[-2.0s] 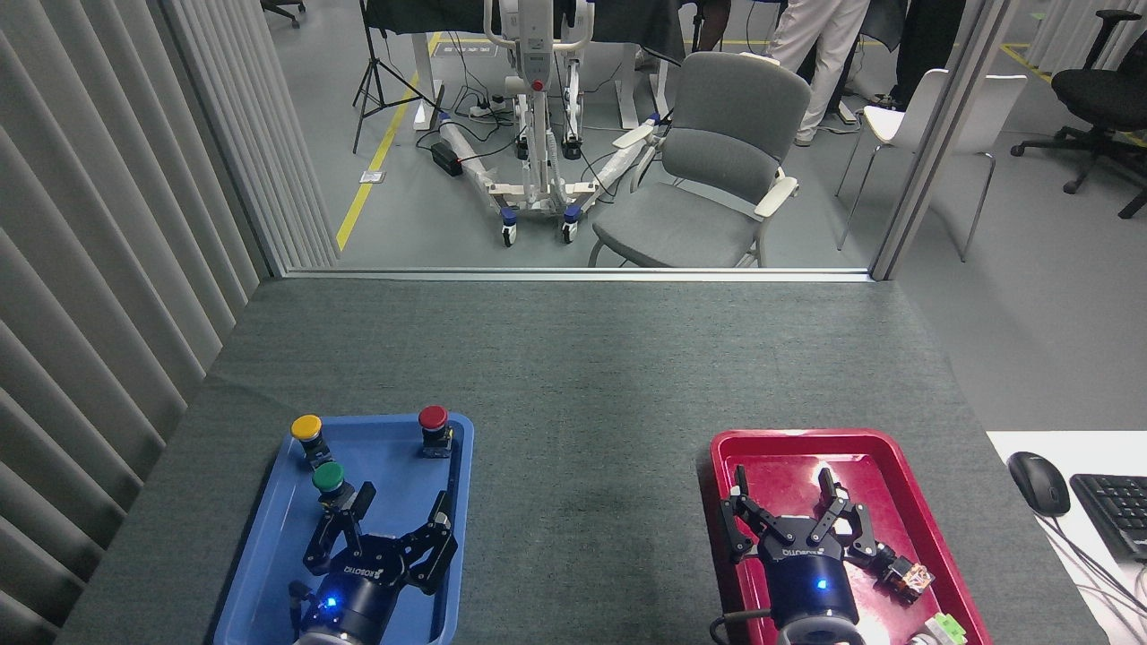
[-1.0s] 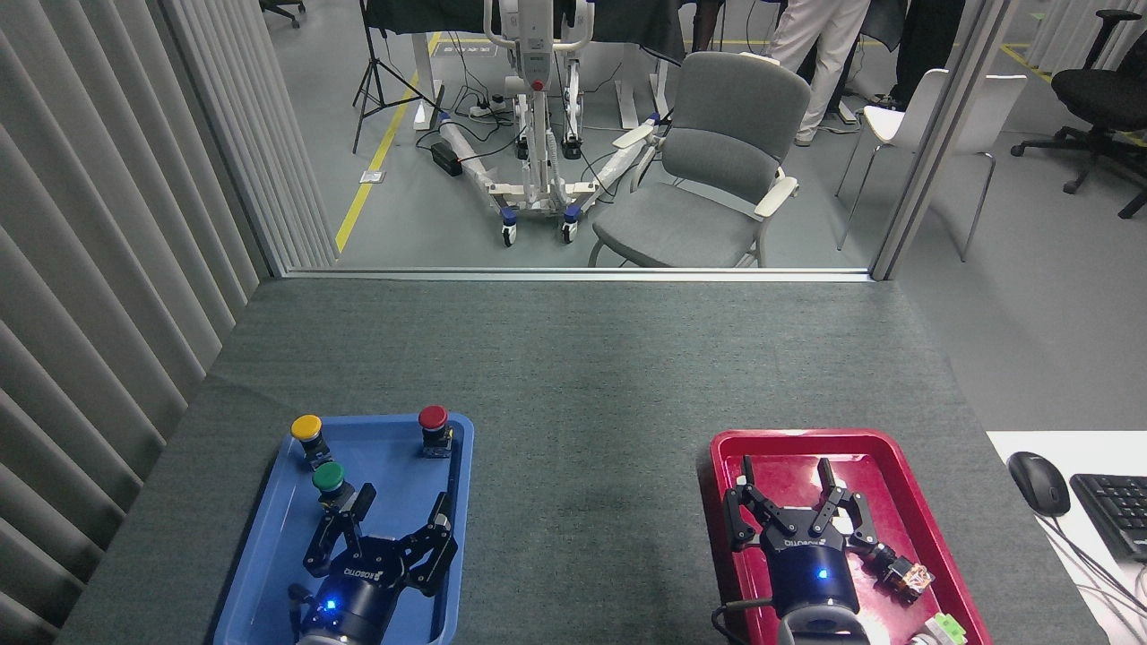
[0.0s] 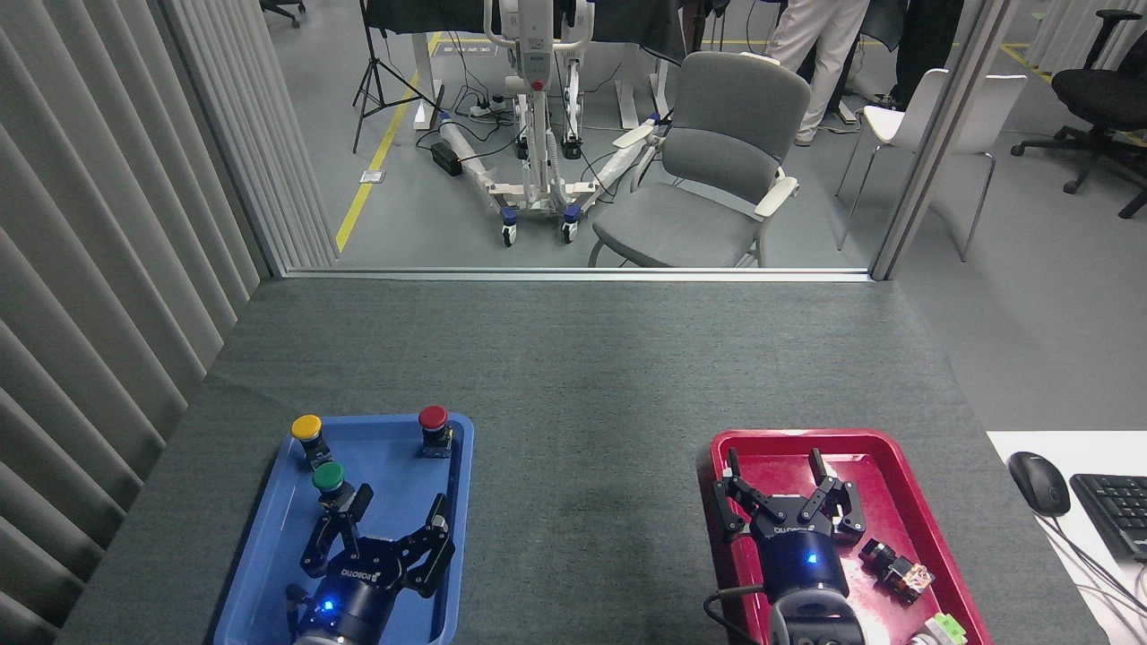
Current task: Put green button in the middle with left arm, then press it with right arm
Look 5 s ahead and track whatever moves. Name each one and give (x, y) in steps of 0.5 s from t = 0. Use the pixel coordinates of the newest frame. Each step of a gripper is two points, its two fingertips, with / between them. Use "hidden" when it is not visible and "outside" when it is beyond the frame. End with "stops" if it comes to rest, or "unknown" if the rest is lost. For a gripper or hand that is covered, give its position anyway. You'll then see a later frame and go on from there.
robot's left gripper: (372, 483)/(440, 491) (360, 503)/(430, 509) (327, 555)/(399, 560) (327, 560)/(398, 569) (326, 521)/(398, 525) (331, 500)/(401, 502) (319, 503)/(388, 502) (308, 505)/(376, 501) (304, 495)/(371, 487) (302, 496)/(360, 485) (319, 489)/(361, 483)

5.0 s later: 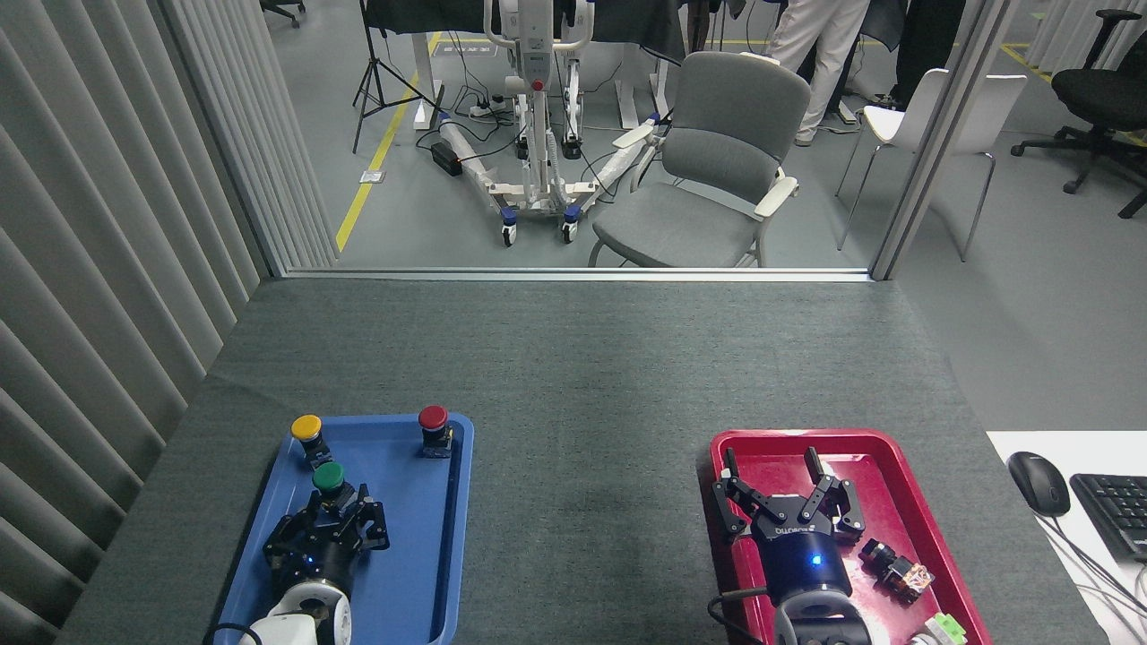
green push button: (333, 491) (354, 485) (371, 483) (468, 489) (554, 501) (587, 517) (586, 532) stops
robot's left gripper: (318, 489)/(361, 483) (355, 481)/(364, 481) (349, 476)/(359, 476) (457, 487)/(457, 487) (585, 490)/(590, 495) (589, 510)/(602, 524) (581, 506)/(615, 550) (572, 500)/(614, 549) (397, 485)/(453, 513) (280, 483)/(355, 486) (310, 449)/(380, 452)
robot's right gripper: (805, 450)/(730, 452) (806, 449)/(732, 451) (805, 447)/(731, 448) (805, 449)/(732, 448) (802, 446)/(729, 446) (794, 442)/(721, 443) (790, 443)/(717, 445) (775, 447)/(704, 452) (714, 444)/(660, 456) (602, 454)/(598, 456) (581, 477)/(581, 477)

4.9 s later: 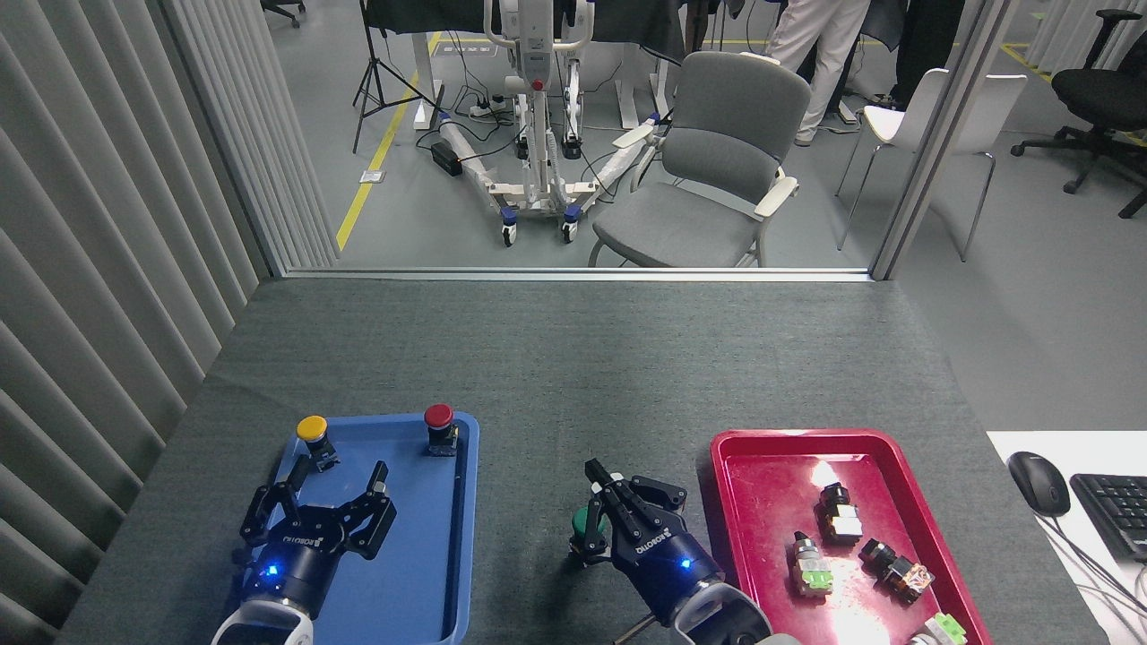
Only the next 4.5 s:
robot's left gripper: (308, 452)/(378, 457) (329, 444)/(398, 447) (371, 436)/(433, 450) (376, 438)/(438, 454) (376, 439)/(437, 455) (375, 439)/(437, 455) (377, 438)/(438, 454) (381, 433)/(443, 450) stops
robot's right gripper: (588, 466)/(588, 466) (573, 500)/(573, 500) (581, 513)/(581, 513) (573, 511)/(573, 511) (645, 430)/(578, 453) (693, 428)/(623, 443) (745, 453)/(671, 456) (749, 462)/(675, 464) (754, 466)/(682, 471) (793, 453)/(719, 458)

